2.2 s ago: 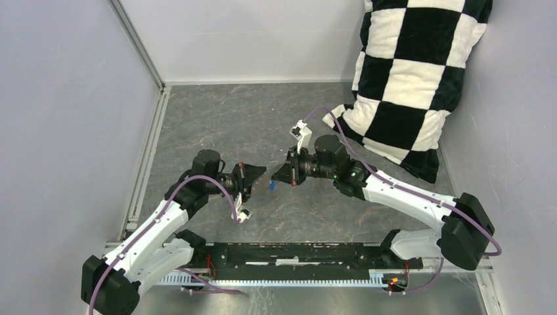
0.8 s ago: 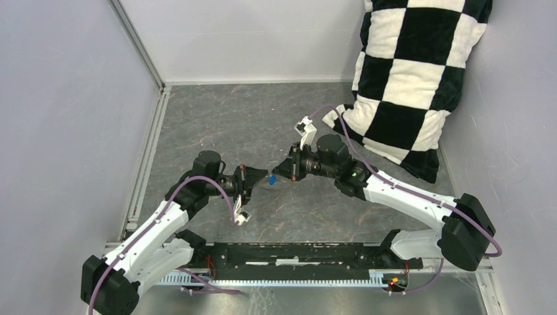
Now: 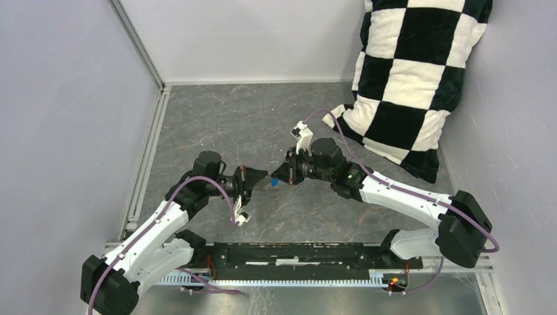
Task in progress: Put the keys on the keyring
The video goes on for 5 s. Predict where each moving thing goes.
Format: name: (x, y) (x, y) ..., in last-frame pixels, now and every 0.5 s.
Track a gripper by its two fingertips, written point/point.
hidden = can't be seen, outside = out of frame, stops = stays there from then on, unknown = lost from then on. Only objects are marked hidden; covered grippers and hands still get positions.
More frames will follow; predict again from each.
key with blue tag: (273, 181) (272, 180) (271, 181) (274, 185) (282, 185) (295, 195) (301, 194) (300, 177) (299, 161) (295, 164) (288, 167)
metal ring plate with keyrings: (267, 182) (267, 182) (267, 183) (267, 184) (268, 186) (269, 190) (270, 195) (272, 200) (274, 205) stops
robot's left gripper: (268, 174)/(268, 174) (267, 174)/(267, 174) (267, 174)/(267, 174) (267, 173)/(267, 173) (266, 175)/(266, 175) (263, 183)/(263, 183) (264, 186)/(264, 186) (268, 189)/(268, 189) (270, 196)/(270, 196) stops
robot's right gripper: (272, 175)/(272, 175) (271, 173)/(271, 173) (270, 174)/(270, 174) (270, 178)/(270, 178) (274, 177)/(274, 177) (296, 188)/(296, 188) (304, 201)/(304, 201) (298, 184)/(298, 184) (296, 153)/(296, 153) (292, 162)/(292, 162) (288, 163)/(288, 163)

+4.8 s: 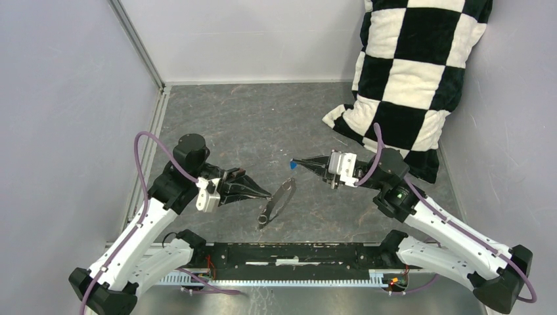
key with blue tag: (292, 164) (282, 171) (277, 167) (276, 172) (280, 187) (282, 197) (281, 203) (278, 201) (276, 195) (280, 203) (284, 204)
metal ring plate with keyrings: (278, 203) (276, 205) (275, 208) (276, 211) (273, 215) (271, 217) (277, 213) (278, 213) (276, 214) (274, 219) (277, 227)
robot's right gripper: (293, 159)/(293, 159) (283, 169)/(283, 169) (279, 162)/(279, 162) (275, 173)/(275, 173) (282, 189)/(282, 189) (281, 197)/(281, 197) (281, 204)/(281, 204) (280, 206)/(280, 206) (280, 199)/(280, 199) stops

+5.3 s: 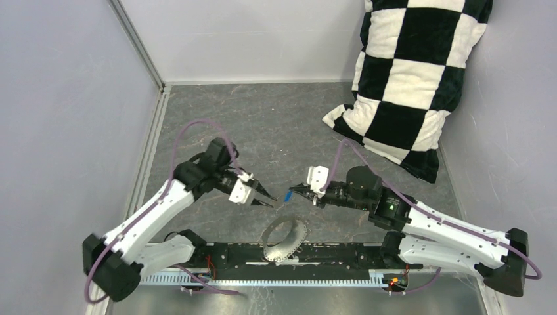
key with blue tag: (288, 195) (328, 210) (332, 210) (332, 210) (332, 210) (332, 210) (332, 210) (332, 210) hidden hidden hidden
metal ring plate with keyrings: (285, 238) (285, 238) (285, 238) (285, 238) (285, 238) (285, 238) (285, 237) (273, 229) (257, 214) (255, 216) (251, 212)
robot's left gripper: (276, 201)/(274, 206) (273, 205)/(263, 217) (269, 183)/(258, 206) (251, 158)/(247, 184) (245, 152)/(245, 178) (243, 151)/(244, 177) (246, 155)/(245, 182) (261, 183)/(254, 211) (256, 193)/(254, 207) (257, 198)/(255, 205) (258, 201)/(256, 207)
robot's right gripper: (290, 188)/(290, 188) (324, 201)/(324, 201) (310, 212)/(320, 196) (303, 255)/(305, 238) (298, 254)/(299, 242) (298, 252)/(299, 245) (299, 242)/(299, 242) (271, 218)/(271, 218) (259, 208)/(259, 208) stops

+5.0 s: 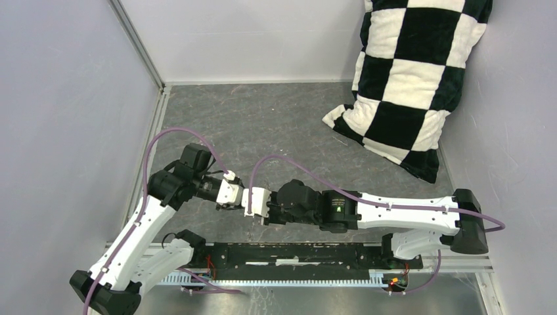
metal ring plate with keyrings: (251, 211) (252, 212) (255, 213) (267, 209) (274, 200) (270, 207) (268, 209) (271, 197) (270, 202) (268, 206) (270, 208)
robot's left gripper: (258, 201)/(256, 208) (258, 203)/(257, 207) (258, 203)/(258, 203) (266, 200)/(266, 200) (269, 194)/(269, 194) (268, 196)/(268, 196) (268, 196)/(268, 196) (268, 185)/(266, 194) (267, 190)/(267, 190) (268, 191)/(268, 192) (269, 196)/(269, 196)
robot's right gripper: (258, 206)/(258, 206) (258, 205)/(258, 205) (258, 203)/(258, 203) (277, 197)/(280, 188) (280, 205)/(281, 198) (273, 202)/(274, 195) (271, 196)/(271, 196) (269, 189)/(269, 189) (270, 191)/(270, 191) (269, 191)/(269, 191) (270, 192)/(272, 186)

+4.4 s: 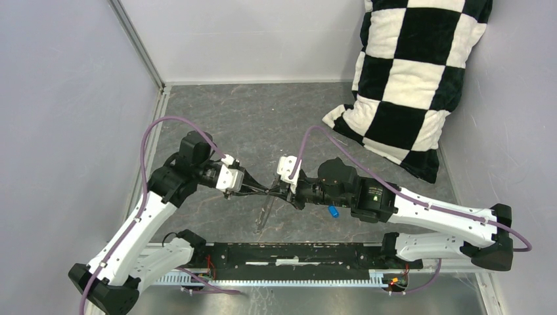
robot's left gripper: (268, 191)/(268, 192) (269, 195)/(269, 195) (269, 197)/(269, 197) (269, 200)/(269, 200) (270, 201)/(270, 201) (269, 206)/(269, 206) (268, 210)/(268, 210) stops
robot's right gripper: (269, 191)/(269, 191) (268, 193)/(269, 188) (293, 188)/(294, 183) (291, 194)/(292, 187) (288, 204)/(288, 193) (317, 185)/(334, 173) (325, 199)/(336, 191) (323, 205)/(329, 199) (326, 208)/(330, 204) (328, 206)/(332, 203) (329, 202)/(329, 202)

